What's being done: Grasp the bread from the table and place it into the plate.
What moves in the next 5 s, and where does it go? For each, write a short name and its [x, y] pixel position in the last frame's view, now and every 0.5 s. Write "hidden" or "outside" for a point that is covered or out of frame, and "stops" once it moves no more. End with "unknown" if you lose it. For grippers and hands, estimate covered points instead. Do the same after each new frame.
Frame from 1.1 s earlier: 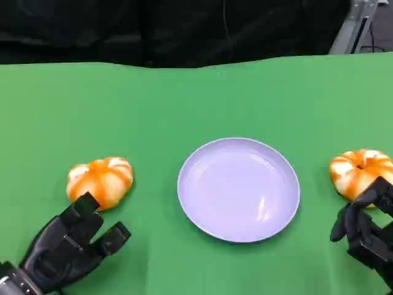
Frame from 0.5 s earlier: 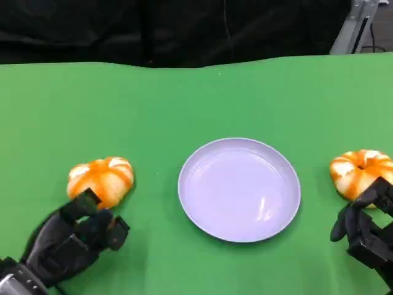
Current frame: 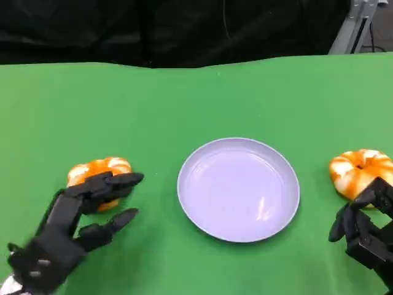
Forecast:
round orange and white bread: [100, 183] [100, 183] [100, 183] [100, 183] [102, 181] [114, 170] [147, 141] [192, 151] [234, 167] [238, 174] [243, 180]
left robot hand: [136, 211] [122, 211] [115, 210] [117, 208] [120, 197] [128, 189] [159, 165] [200, 177] [235, 194] [237, 196] [240, 197]

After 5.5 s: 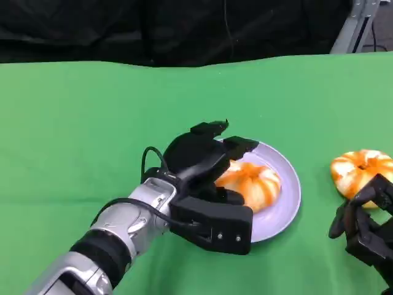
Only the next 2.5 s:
left robot hand: [242, 199] [240, 201] [240, 178] [201, 174] [142, 226] [125, 249]

